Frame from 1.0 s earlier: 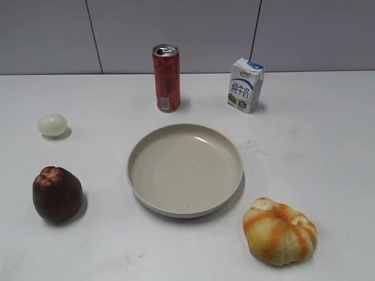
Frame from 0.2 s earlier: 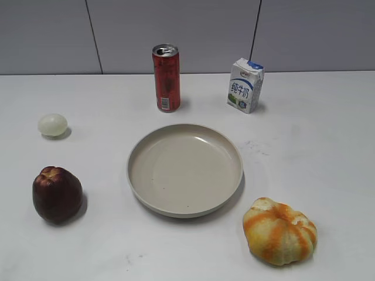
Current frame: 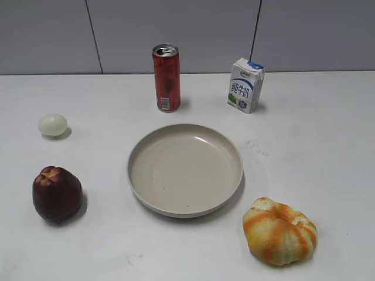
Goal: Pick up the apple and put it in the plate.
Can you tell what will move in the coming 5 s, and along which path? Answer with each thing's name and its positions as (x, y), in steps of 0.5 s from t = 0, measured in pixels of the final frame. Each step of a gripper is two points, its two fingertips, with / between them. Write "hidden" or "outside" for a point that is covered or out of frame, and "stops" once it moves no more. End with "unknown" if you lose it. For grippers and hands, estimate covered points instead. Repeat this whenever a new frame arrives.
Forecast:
dark red apple: (57, 194) (57, 194) (57, 194) (57, 194) (58, 196) (60, 193) (86, 144) (154, 157) (177, 164) stops
robot's left gripper: outside outside outside (18, 159)/(48, 173) (41, 188)/(68, 200) (42, 189)/(67, 201) (73, 129)/(97, 141) (164, 142)/(186, 160) (164, 128)/(189, 150) (27, 32)/(60, 49) outside

